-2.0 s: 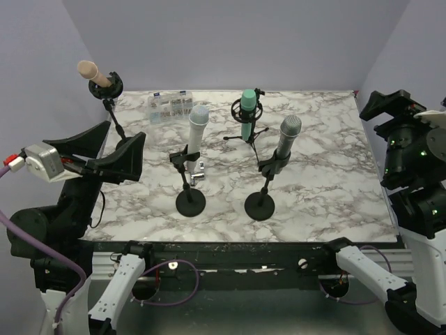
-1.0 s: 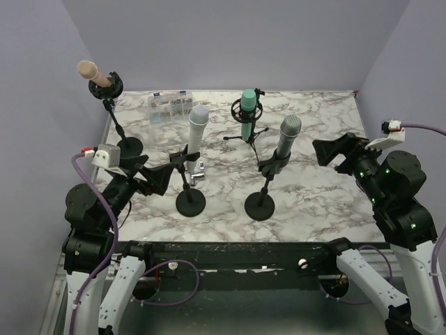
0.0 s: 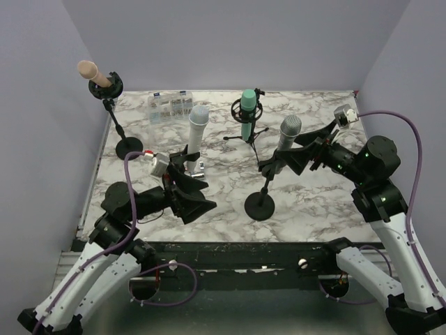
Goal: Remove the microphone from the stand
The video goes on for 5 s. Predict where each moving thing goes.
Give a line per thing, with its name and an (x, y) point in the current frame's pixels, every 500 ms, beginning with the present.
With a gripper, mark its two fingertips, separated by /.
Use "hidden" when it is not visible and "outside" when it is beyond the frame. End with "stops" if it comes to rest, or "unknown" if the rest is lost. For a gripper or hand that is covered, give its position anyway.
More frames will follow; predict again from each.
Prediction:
silver microphone: (286, 142) (286, 142) (287, 140) (289, 136) (290, 136) (291, 136) (292, 135) (293, 134) (291, 133) (288, 136) (288, 137)
robot's left gripper: (208, 184)/(216, 202) (231, 171)/(250, 189) (243, 158)/(269, 176) (254, 152)/(281, 168) (256, 154)/(284, 169) (260, 160)/(279, 170) (262, 161)/(277, 170) (263, 161)/(277, 169) (260, 162)/(274, 171) (252, 157)/(278, 172) (261, 159)/(275, 167)
robot's right gripper: (278, 150)/(293, 137) (278, 146)/(292, 134) (278, 144)/(290, 133) (279, 142)/(286, 135) (279, 142)/(286, 135) (279, 142)/(286, 135) (280, 142)/(287, 136) (282, 139)/(290, 132) (279, 141)/(286, 134) stops

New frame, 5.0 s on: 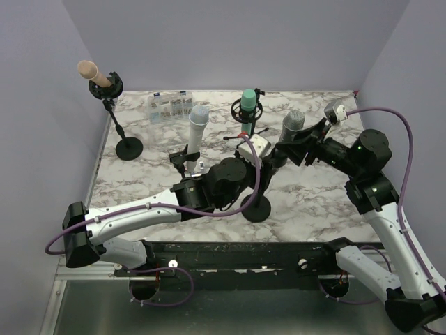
silver microphone: (288, 137) (292, 126) (323, 108) (341, 128) (322, 140) (314, 135) (298, 122) (290, 116) stops
robot's left gripper: (261, 159)/(274, 167) (264, 162)/(273, 167) (264, 161)/(274, 168) (256, 161)/(276, 174) (241, 156)/(265, 174) (192, 125)/(223, 149) (127, 129)/(165, 138) (121, 129)/(160, 135) (127, 129)/(166, 135) (137, 129)/(174, 138) (153, 131)/(188, 144)
robot's right gripper: (277, 143)/(283, 136) (281, 133)/(287, 125) (312, 105)/(322, 99) (340, 121)/(350, 127) (316, 140)/(325, 146) (316, 126)/(325, 129) (293, 113)/(301, 114) (286, 114)/(295, 113) (284, 114)/(294, 112) (281, 115)/(298, 113) (285, 127)/(306, 131)

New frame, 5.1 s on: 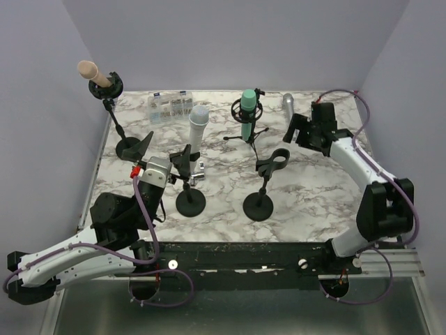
robot's left gripper: (155, 132)/(190, 145) (171, 134)/(204, 149) (174, 133)/(206, 148) (178, 133)/(210, 149) (179, 134)/(211, 150) (181, 137)/(212, 154) (170, 136)/(203, 152) (171, 135)/(204, 152) (155, 123)/(188, 138) (155, 140)/(184, 156) (160, 149)/(187, 166)
robot's right gripper: (284, 139)/(305, 145) (282, 167)/(298, 173) (276, 167)/(282, 168) (277, 158)/(280, 161) (275, 158)/(278, 160) (273, 167)/(277, 170) (271, 175)/(276, 179) (271, 164)/(282, 169) (281, 134)/(298, 138) (218, 143)/(235, 136) (190, 141)/(214, 131)

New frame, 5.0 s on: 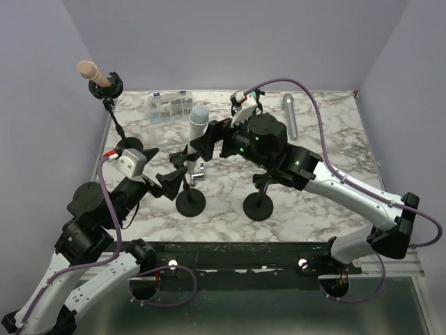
white microphone: (197, 135) (196, 135) (196, 135) (196, 135) (195, 135) (198, 135) (213, 133) (254, 137) (280, 141) (307, 131) (317, 125)
robot's left gripper: (160, 149)/(187, 167) (166, 163)/(190, 180) (166, 159)/(191, 175) (158, 142)/(184, 153) (168, 149)/(192, 160) (180, 155)/(186, 158) (182, 155)/(188, 160) (177, 154)/(195, 166) (170, 149)/(193, 161) (158, 120)/(184, 128) (148, 128)/(176, 135)
robot's right gripper: (191, 142)/(214, 132) (182, 140)/(204, 132) (186, 135)/(198, 131) (186, 135)/(198, 131) (185, 136)/(196, 131) (185, 135)/(197, 131) (204, 126)/(217, 123) (246, 136)/(258, 134) (274, 135)/(288, 134) (311, 115)/(322, 118) (315, 117)/(324, 119)

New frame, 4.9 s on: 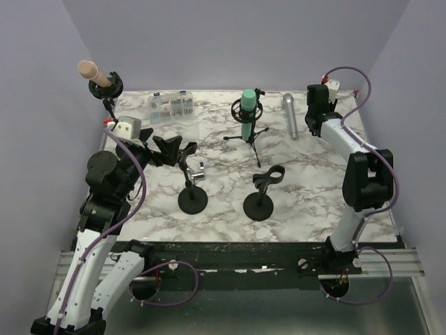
silver microphone: (290, 116) (290, 116) (290, 116) (290, 116) (290, 116) (289, 115) (282, 115) stops
white microphone: (318, 126) (313, 121) (307, 116) (304, 113) (302, 112) stops
robot's left gripper: (152, 128)/(180, 135) (149, 128)/(178, 136) (142, 131)/(172, 135) (144, 131)/(173, 135) (145, 131)/(174, 134) (147, 131)/(176, 134) (148, 130)/(177, 135) (149, 131)/(177, 136) (147, 132)/(176, 137) stops
robot's right gripper: (316, 116)/(325, 118) (312, 113)/(320, 115) (303, 112)/(312, 112) (298, 108)/(306, 109) (296, 105)/(305, 105) (294, 104)/(309, 105) (305, 98)/(325, 103) (292, 108)/(309, 118) (233, 128)/(243, 133) (192, 152)/(202, 159) (182, 155)/(193, 160)

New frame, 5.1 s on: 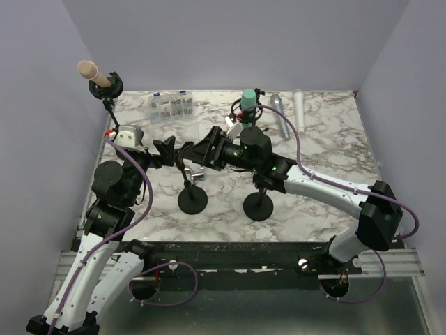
robot's left gripper: (144, 132)/(173, 136) (145, 132)/(174, 136) (145, 132)/(174, 135) (145, 132)/(174, 135) (146, 132)/(175, 135) (146, 132)/(175, 135) (149, 132)/(178, 136) (152, 132)/(180, 136) (152, 132)/(180, 136) (154, 132)/(182, 137) (156, 133)/(184, 138)
robot's right gripper: (182, 154)/(193, 160) (182, 152)/(189, 156) (182, 154)/(188, 157) (186, 164)/(191, 167) (185, 167)/(191, 170) (184, 170)/(192, 172) (184, 166)/(203, 164) (219, 132)/(246, 127) (241, 101)/(273, 97) (238, 91)/(266, 87) (237, 98)/(257, 94)

